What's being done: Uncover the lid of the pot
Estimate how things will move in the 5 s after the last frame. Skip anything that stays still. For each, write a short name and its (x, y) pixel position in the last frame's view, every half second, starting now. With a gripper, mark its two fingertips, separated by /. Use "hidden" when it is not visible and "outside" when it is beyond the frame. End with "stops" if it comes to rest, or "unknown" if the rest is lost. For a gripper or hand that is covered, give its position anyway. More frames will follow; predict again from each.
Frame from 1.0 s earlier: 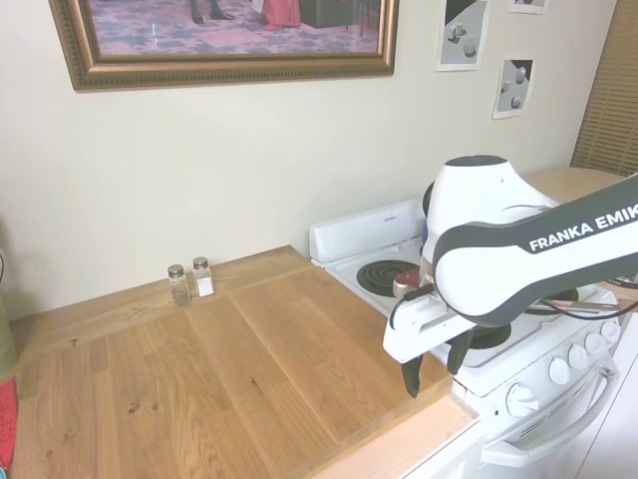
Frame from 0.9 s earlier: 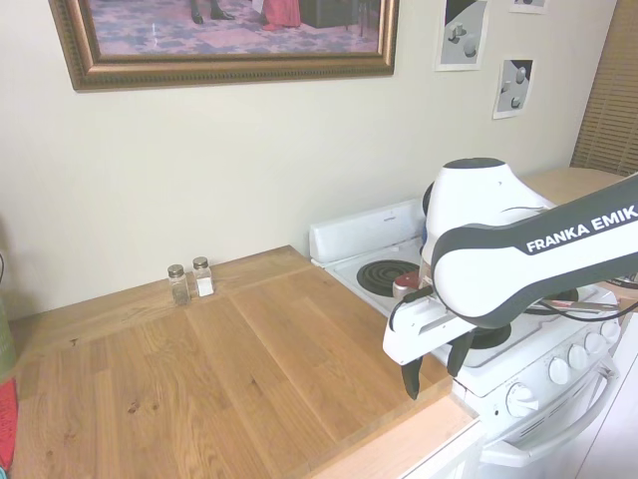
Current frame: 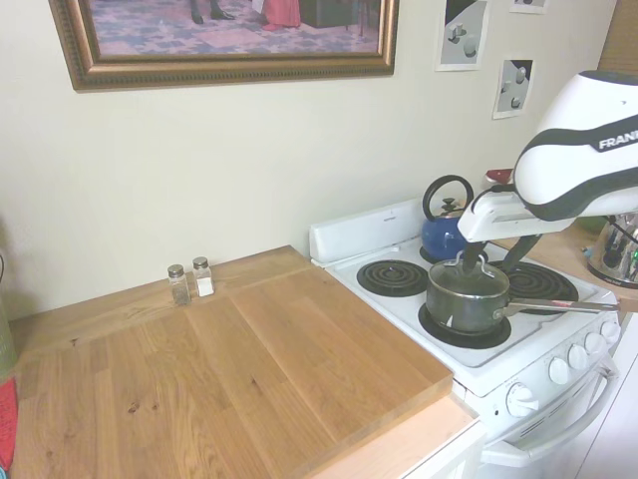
glass lid with metal handle: (469, 276) (469, 276) (469, 276) (469, 276) (464, 275) (412, 281) (360, 286) (339, 299) (330, 316) (321, 332) (318, 334)
robot gripper: (467, 276)/(502, 271) (461, 264)/(492, 255) (460, 259)/(478, 252) (465, 260)/(472, 256) (461, 261)/(466, 257) (408, 264)/(415, 260) (356, 268)/(363, 264) (337, 282)/(344, 278) (330, 300)/(336, 297) (322, 318)/(329, 315) (317, 319)/(327, 313)

